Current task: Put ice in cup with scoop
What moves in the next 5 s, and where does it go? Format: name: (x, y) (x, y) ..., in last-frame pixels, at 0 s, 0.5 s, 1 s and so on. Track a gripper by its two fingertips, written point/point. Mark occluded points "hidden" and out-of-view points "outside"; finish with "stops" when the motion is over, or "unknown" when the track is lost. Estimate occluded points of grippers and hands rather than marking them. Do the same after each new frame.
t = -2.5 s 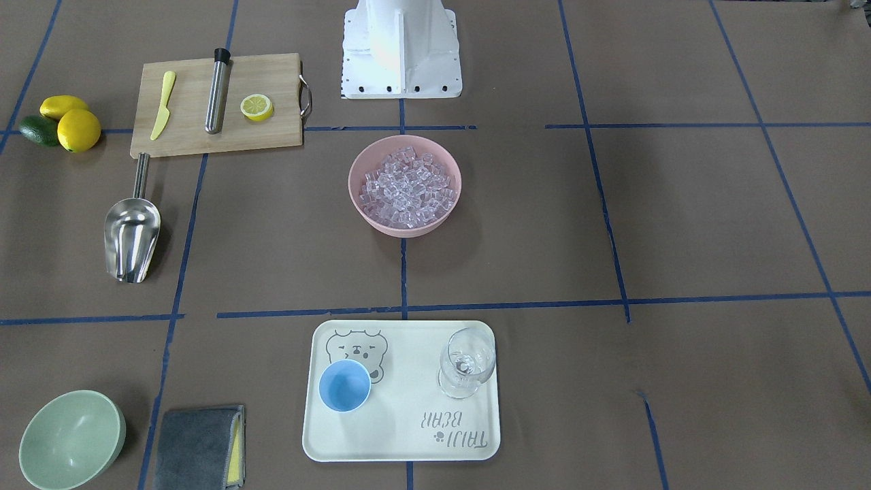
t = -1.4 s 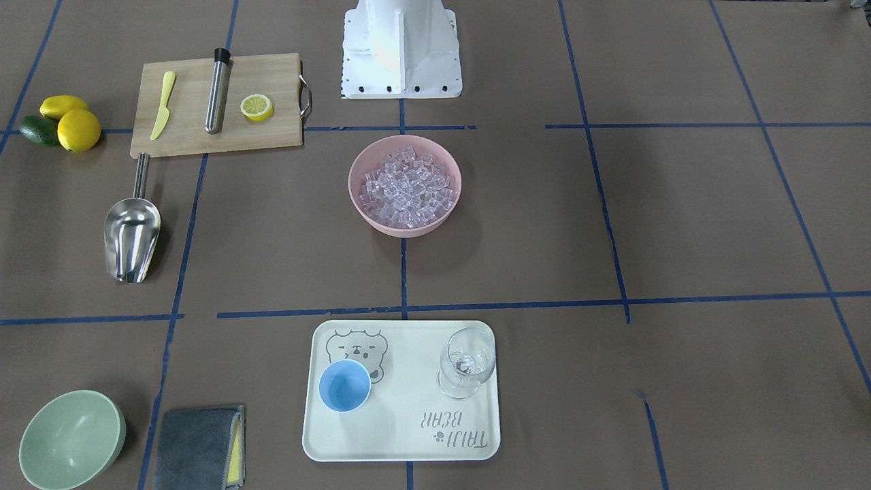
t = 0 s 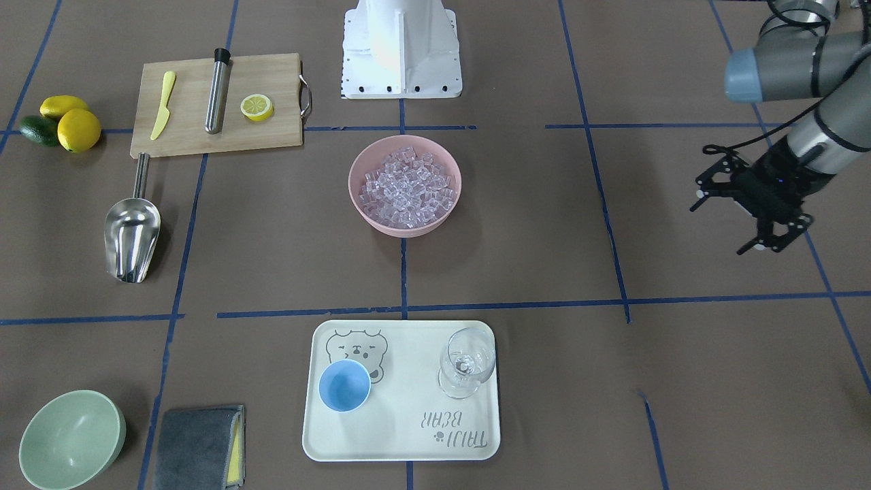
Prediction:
robot's left gripper: (737, 249)/(693, 210) (564, 226)/(547, 181) (509, 223)/(499, 179) (494, 224)/(489, 182) (490, 223)/(487, 181) stops
robot's right gripper: outside outside (31, 188)/outside (99, 190)/(45, 199) (133, 168)/(81, 178) (154, 166)/(105, 169) (162, 175)/(114, 177) (162, 181)/(121, 183) (163, 183)/(127, 185) (160, 184)/(131, 186) (153, 181)/(142, 182)

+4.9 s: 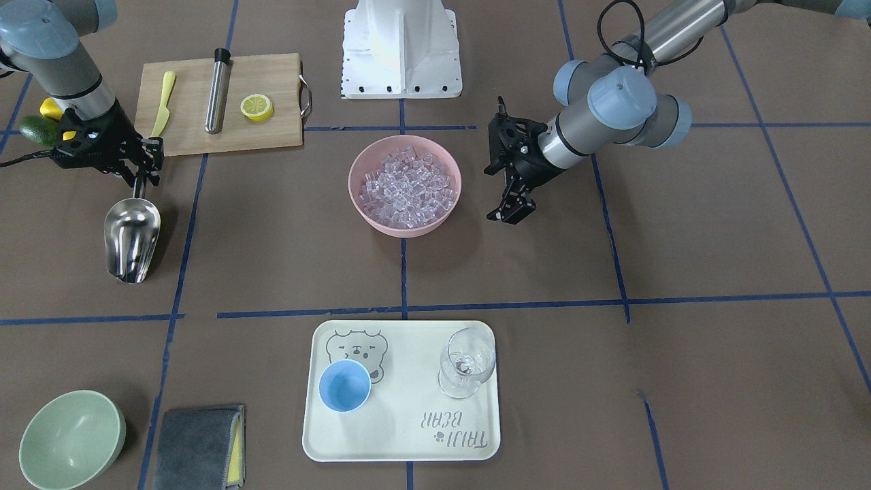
metal scoop: (132, 230) (154, 216) (176, 201) (205, 185) (256, 164) (307, 143) (324, 137) (333, 135) (337, 136) stops
robot's right gripper: (153, 182)/(142, 183) (152, 167)/(141, 169) (165, 152)/(154, 156) (208, 146)/(197, 153) (254, 124)/(244, 131) (271, 98)/(261, 105) (279, 96)/(272, 105) (284, 92)/(279, 101) (296, 97)/(291, 106) (297, 104)/(292, 115) (302, 103)/(298, 113)

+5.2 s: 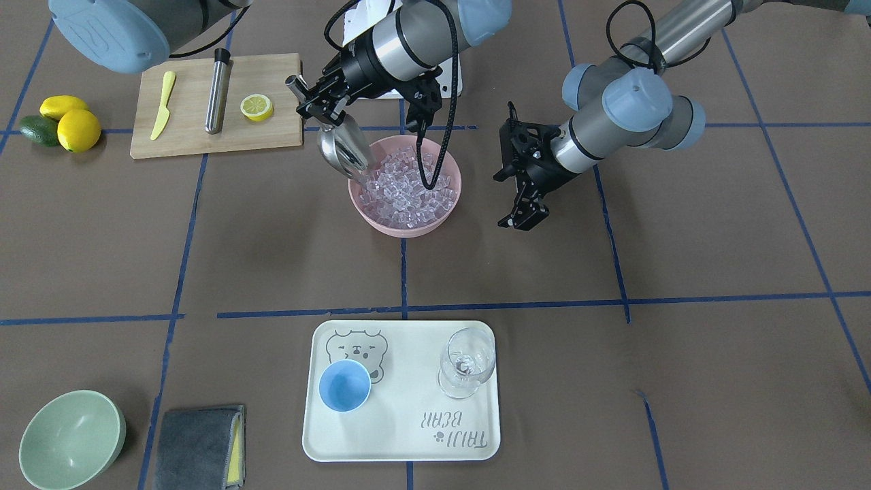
metal scoop: (342, 140) (350, 148) (355, 155) (359, 160) (361, 166) (362, 171) (364, 175) (369, 172) (372, 172) stops
robot's right gripper: (305, 103)/(301, 113) (317, 113)/(313, 123) (327, 125)/(323, 135) (314, 133)/(311, 143) (311, 145)/(307, 154) (310, 152)/(306, 161) (316, 154)/(312, 164) (323, 150)/(319, 159) (316, 139)/(312, 149) (322, 148)/(318, 157) (330, 158)/(325, 167)

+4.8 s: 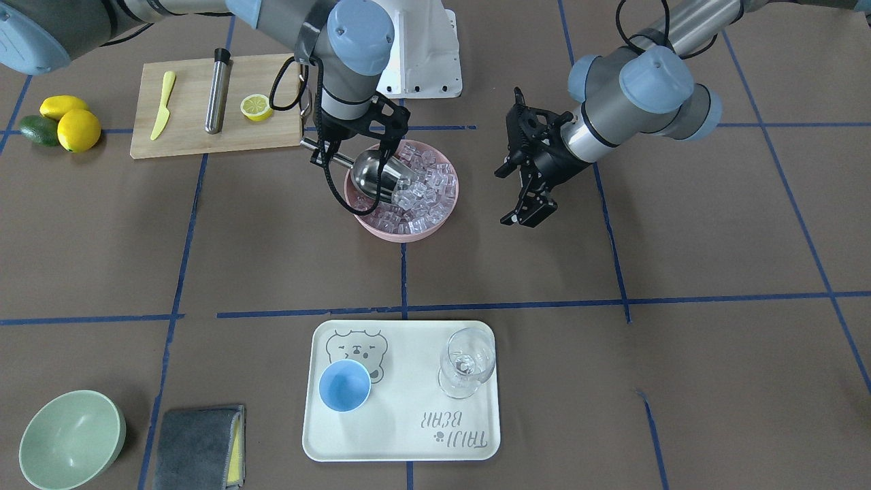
metal scoop: (376, 173) (378, 171) (381, 169) (384, 167) (387, 168) (391, 169) (394, 170) (391, 171) (382, 169) (374, 167) (360, 177)
portion of clear ice cubes: (407, 186) (409, 185) (411, 183) (414, 181) (416, 181) (417, 181) (418, 183) (413, 183) (402, 181) (390, 178) (374, 188)
robot's right gripper: (328, 153)/(324, 162) (333, 159)/(328, 168) (334, 153)/(329, 162) (332, 147)/(328, 156) (338, 150)/(334, 159) (344, 152)/(339, 161) (350, 155)/(345, 164) (347, 157)/(342, 165) (343, 154)/(338, 163) (334, 145)/(329, 154) (317, 143)/(309, 151)

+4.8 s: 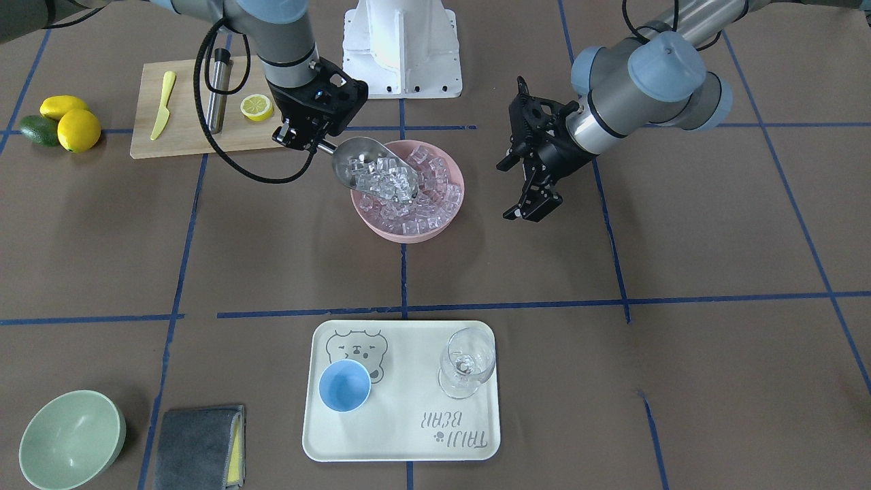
metal scoop: (369, 166) (346, 192) (324, 218) (314, 252) (308, 287) (301, 322) (296, 333) (291, 337) (288, 343) stops
portion of clear ice cubes: (384, 177) (360, 205) (337, 233) (326, 266) (318, 300) (311, 334) (306, 345) (304, 349) (306, 356) (322, 368) (339, 380)
robot's right gripper: (320, 142)/(313, 150) (310, 149)/(301, 157) (288, 179)/(277, 185) (281, 215)/(269, 221) (269, 248)/(257, 255) (263, 275)/(251, 283) (244, 277)/(232, 286) (233, 271)/(221, 281) (232, 275)/(221, 286) stops

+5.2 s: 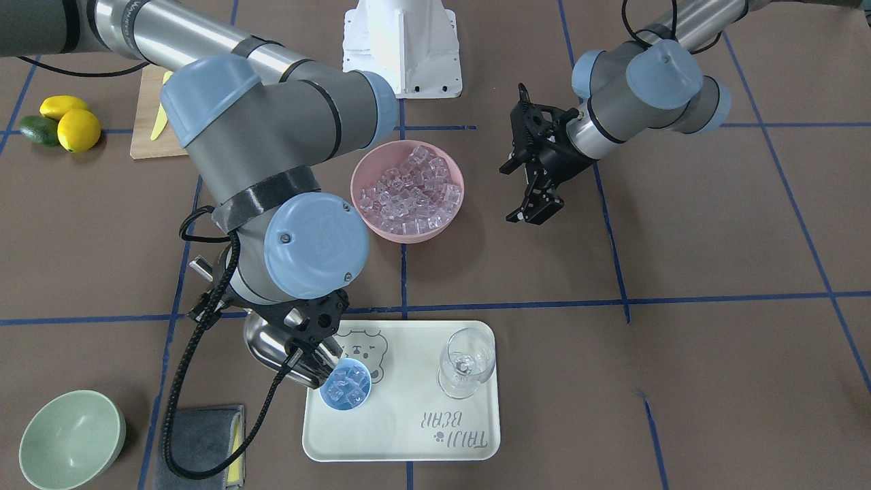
metal scoop: (286, 343) (254, 334) (222, 324) (167, 297) (127, 266) (130, 249) (136, 237) (145, 228) stops
robot's left gripper: (509, 221)/(502, 177) (510, 222)/(502, 177) (510, 222)/(503, 177) (527, 230)/(518, 185) (559, 244)/(544, 199) (622, 264)/(595, 219) (668, 270)/(634, 228) (672, 269)/(638, 227) (672, 269)/(638, 227) (682, 271)/(647, 230) (792, 263)/(743, 229)
robot's right gripper: (227, 280)/(216, 291) (234, 275)/(223, 286) (208, 259)/(195, 267) (155, 233)/(141, 238) (120, 203)/(105, 205) (142, 199)/(130, 200) (159, 183)/(147, 184) (164, 177)/(153, 178) (167, 176)/(146, 176) (169, 162)/(119, 164) (76, 177)/(24, 171)

